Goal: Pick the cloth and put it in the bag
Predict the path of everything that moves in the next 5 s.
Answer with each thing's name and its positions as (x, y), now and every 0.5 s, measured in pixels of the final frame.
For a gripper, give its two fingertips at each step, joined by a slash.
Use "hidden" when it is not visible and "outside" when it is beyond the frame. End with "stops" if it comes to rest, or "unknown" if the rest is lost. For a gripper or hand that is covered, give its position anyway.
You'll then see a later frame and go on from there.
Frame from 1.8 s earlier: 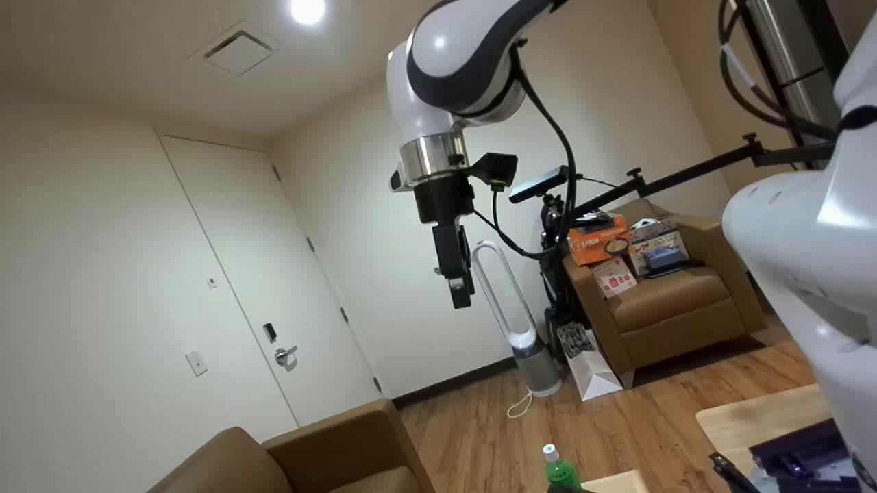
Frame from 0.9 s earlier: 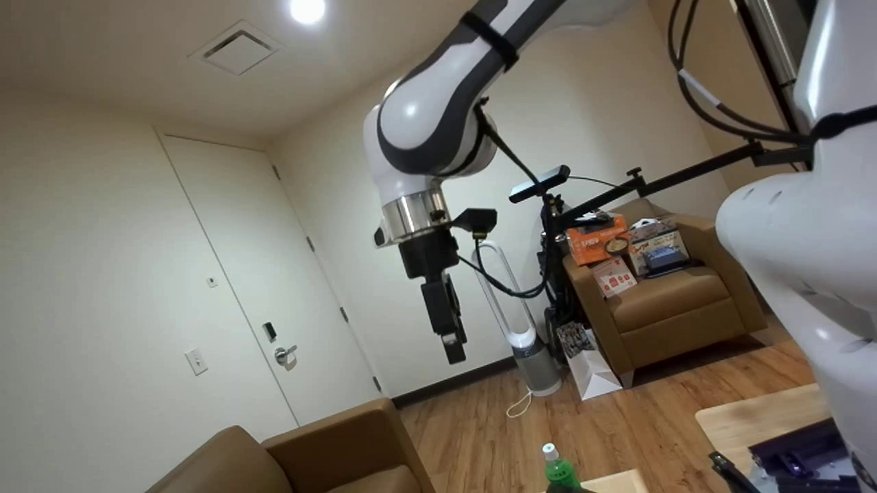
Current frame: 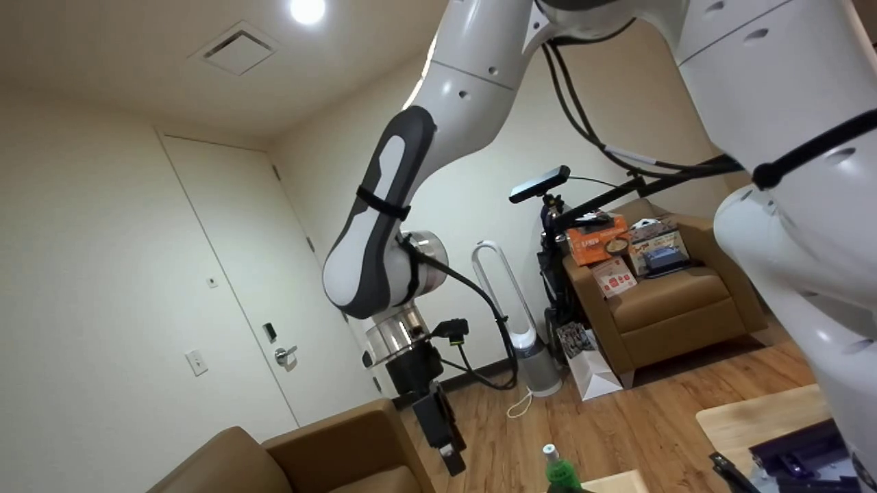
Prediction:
gripper: (463, 450)/(461, 471) (469, 456)/(468, 477) outside outside outside outside outside outside outside outside outside

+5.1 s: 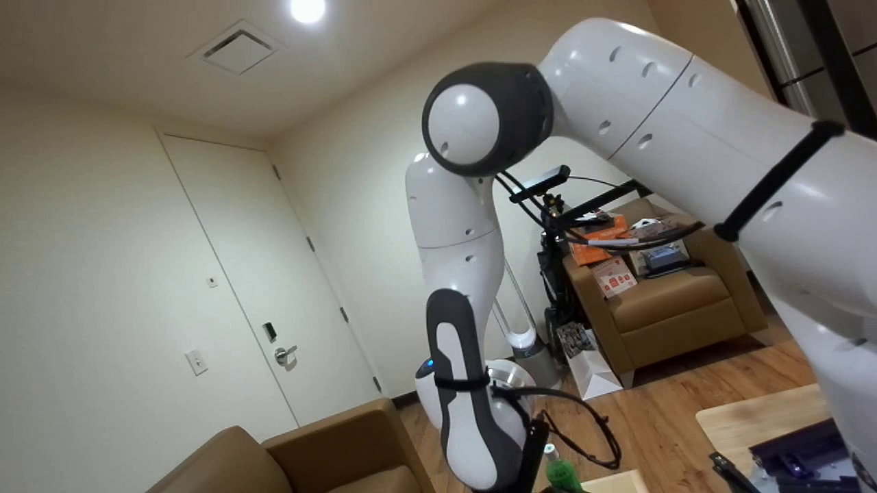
dark green cloth: (565, 490) (555, 487) (499, 479) (483, 471) (450, 454) (399, 429) (364, 412) (321, 388) (248, 344) (196, 331) (190, 412)
gripper: outside outside (472, 471)/(469, 476) (438, 428)/(435, 432) (400, 402)/(397, 406) (337, 344)/(333, 348) (342, 354)/(339, 358) (259, 262)/(254, 265) (98, 84)/(88, 83) (69, 49)/(57, 47) (182, 317)/(179, 323)

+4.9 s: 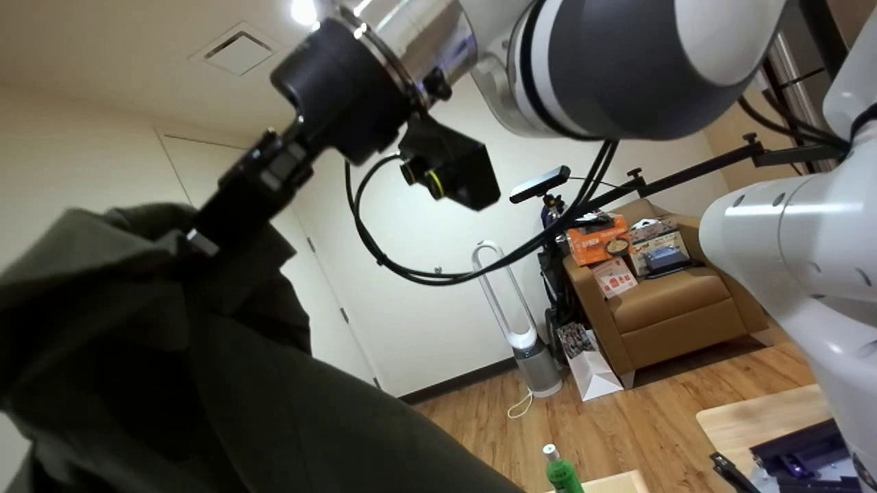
dark green cloth: (185, 390) (204, 471) hidden hidden hidden hidden hidden hidden hidden hidden hidden
gripper: (173, 268)/(169, 273) outside outside outside outside outside outside outside outside outside (442, 491)/outside

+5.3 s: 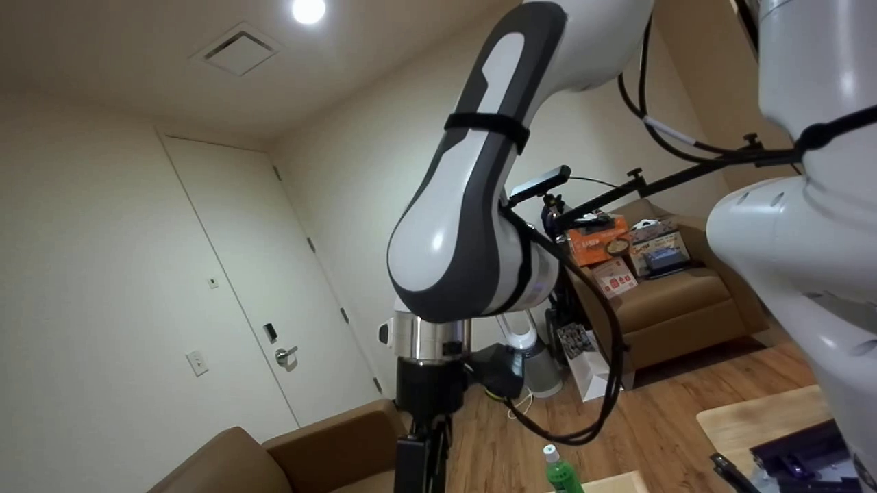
gripper: outside (415, 492)/outside (432, 481)/(385, 490) (494, 489)/(443, 489) outside outside outside outside outside outside outside

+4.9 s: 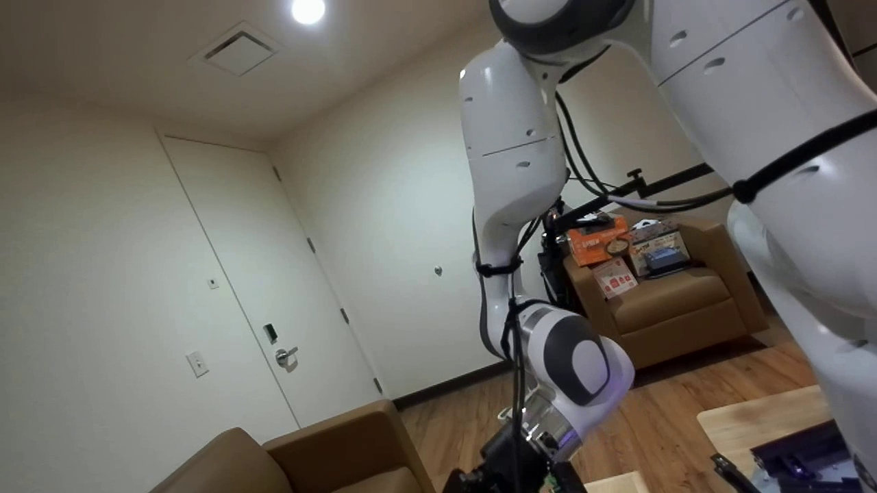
dark green cloth: hidden hidden hidden hidden (412, 485) (418, 481) hidden (347, 420) (311, 321) (305, 324) (567, 453)
gripper: outside outside outside outside outside outside outside (185, 344)/(182, 345) outside outside (218, 474)/(216, 475)

